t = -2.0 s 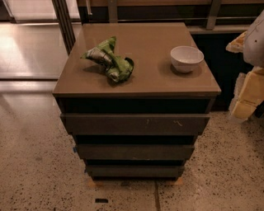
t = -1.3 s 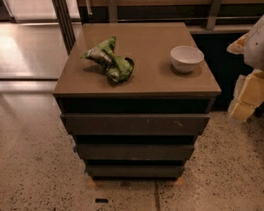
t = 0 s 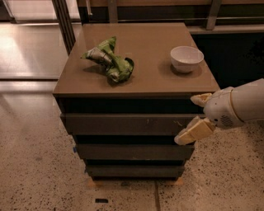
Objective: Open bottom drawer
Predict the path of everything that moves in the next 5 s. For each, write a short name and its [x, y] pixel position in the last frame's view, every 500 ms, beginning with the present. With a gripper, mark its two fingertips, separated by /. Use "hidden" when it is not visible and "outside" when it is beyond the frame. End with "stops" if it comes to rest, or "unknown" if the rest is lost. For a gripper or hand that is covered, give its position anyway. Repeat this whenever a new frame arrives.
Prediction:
robot gripper with yellow fingers: [191, 98]/[176, 141] [186, 110]/[178, 132] [181, 121]/[180, 124] [172, 145]/[172, 148] [160, 167]/[159, 169] [158, 172]/[157, 175] [159, 171]/[158, 174] [158, 182]/[157, 184] [157, 186]/[156, 188] [156, 188]/[156, 190] [158, 188]/[157, 191]

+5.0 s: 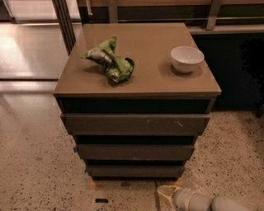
robot gripper with yellow fingers: [158, 188]/[157, 191] [160, 184]/[160, 187] [163, 180]/[163, 183] [163, 178]/[163, 181] [162, 173]/[161, 175] [162, 169]/[161, 171] [162, 169]/[161, 171] [163, 171]/[163, 173] [163, 171]/[163, 173] [162, 168]/[162, 170] [162, 162]/[162, 164]

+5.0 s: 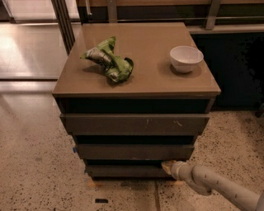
dark grey bottom drawer: [135, 160] [135, 160] [135, 160] [135, 160] [135, 160] [135, 160] [135, 160] [135, 160] [135, 161] [135, 165] [135, 168]
robot gripper with yellow fingers: [162, 162]/[162, 164] [163, 165]/[162, 167] [162, 165]/[162, 167] [162, 164]/[161, 166] [161, 162]/[160, 164] [160, 161]/[159, 163] [159, 162]/[158, 163] [160, 162]/[159, 164] [160, 164]/[160, 165] [162, 166]/[161, 168] [165, 169]/[165, 171]

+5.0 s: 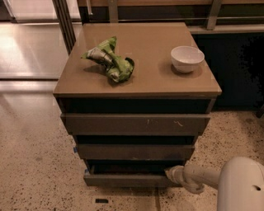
dark grey bottom drawer: [135, 168] [135, 171] [135, 173] [135, 173] [135, 174] [135, 178] [135, 181] stops
robot gripper with yellow fingers: [165, 169]/[165, 171] [165, 173]/[165, 175] [163, 176]/[163, 177] [162, 176]/[162, 178] [162, 178]/[162, 179] [164, 183]/[163, 184] [165, 188]/[165, 190] [166, 189]/[165, 191] [165, 189]/[165, 191] [166, 188]/[165, 190] [166, 186]/[166, 188]

